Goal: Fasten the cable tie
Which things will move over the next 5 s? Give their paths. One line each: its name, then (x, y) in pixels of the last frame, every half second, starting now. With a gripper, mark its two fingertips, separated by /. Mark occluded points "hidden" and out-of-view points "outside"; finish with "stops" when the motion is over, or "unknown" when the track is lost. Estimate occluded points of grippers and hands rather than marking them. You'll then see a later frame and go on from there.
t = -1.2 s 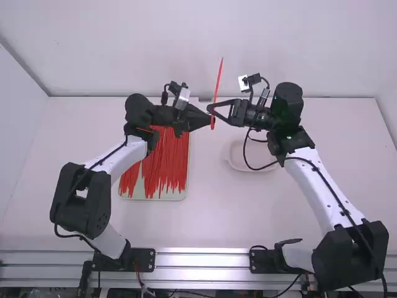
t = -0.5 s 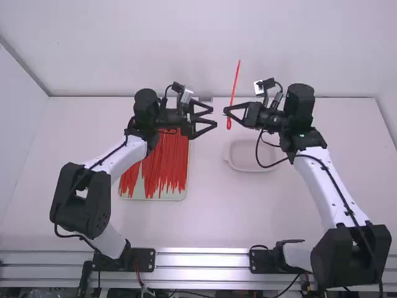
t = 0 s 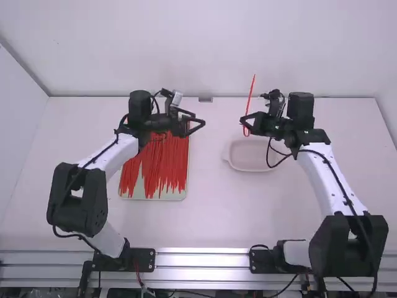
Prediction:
red cable tie: (249, 109) (251, 124) (252, 133) (251, 146) (251, 155) stops
robot's left gripper: (195, 115)/(204, 123) (189, 120)/(200, 126) (187, 120)/(199, 125) (187, 119)/(199, 125) (178, 122)/(189, 125) (172, 119)/(184, 122) (168, 115)/(181, 121) (159, 126)/(171, 132) (146, 150)/(152, 152) (135, 171)/(135, 171) (133, 177)/(133, 177)
robot's right gripper: (241, 119)/(241, 119) (245, 132)/(245, 132) (246, 145)/(246, 145) (248, 145)/(253, 146) (243, 149)/(258, 153) (245, 144)/(268, 150) (255, 144)/(277, 148) (271, 147)/(288, 147) (281, 153)/(289, 153) (281, 173)/(281, 173) (281, 174)/(281, 174)

